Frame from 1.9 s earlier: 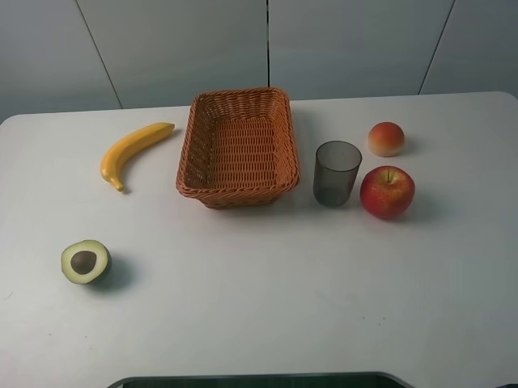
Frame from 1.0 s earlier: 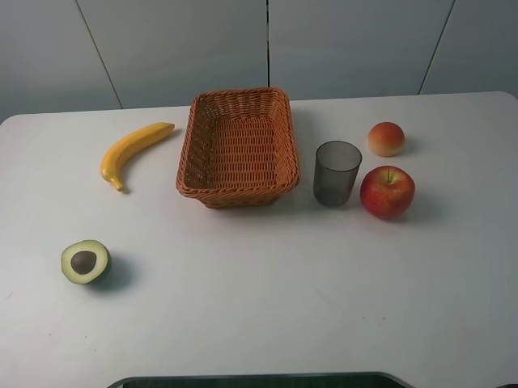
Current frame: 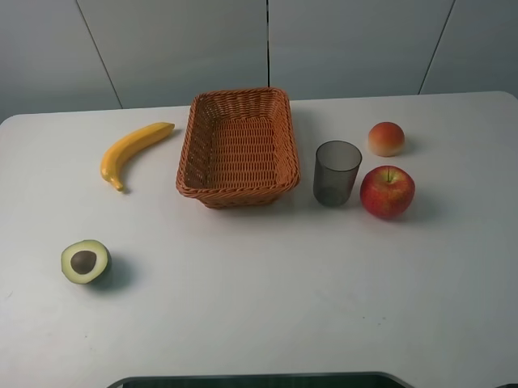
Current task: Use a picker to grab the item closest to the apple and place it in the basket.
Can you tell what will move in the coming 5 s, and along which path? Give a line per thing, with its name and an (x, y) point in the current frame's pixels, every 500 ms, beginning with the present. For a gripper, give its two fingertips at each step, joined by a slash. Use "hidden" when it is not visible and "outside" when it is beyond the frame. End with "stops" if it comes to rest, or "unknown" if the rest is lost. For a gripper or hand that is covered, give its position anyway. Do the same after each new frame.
gray translucent cup: (337, 173) (337, 173) (337, 173) (337, 173) (337, 173) (337, 173) (337, 173) (338, 172) (338, 168) (338, 167) (338, 132)
black robot gripper: outside outside (401, 151)/(482, 146) (333, 153)/(399, 126) (317, 193)/(349, 153) (325, 188)/(345, 151) (321, 201)/(341, 162) (327, 192)/(338, 168) (329, 190)/(338, 168) (329, 189)/(338, 167) (331, 163)/(339, 134)

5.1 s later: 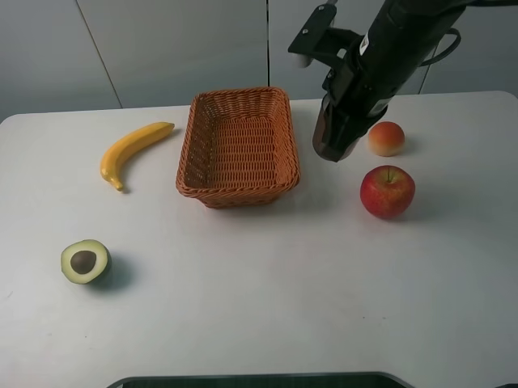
gray translucent cup: (338, 126) (282, 110) (251, 112) (245, 134) (234, 152) stops
black robot gripper: (331, 159)/(339, 129) (264, 129)/(286, 109) (229, 126)/(257, 108) (225, 140)/(257, 118) (212, 138)/(260, 107) (254, 105)/(314, 81) (338, 98)/(407, 82) outside outside outside outside

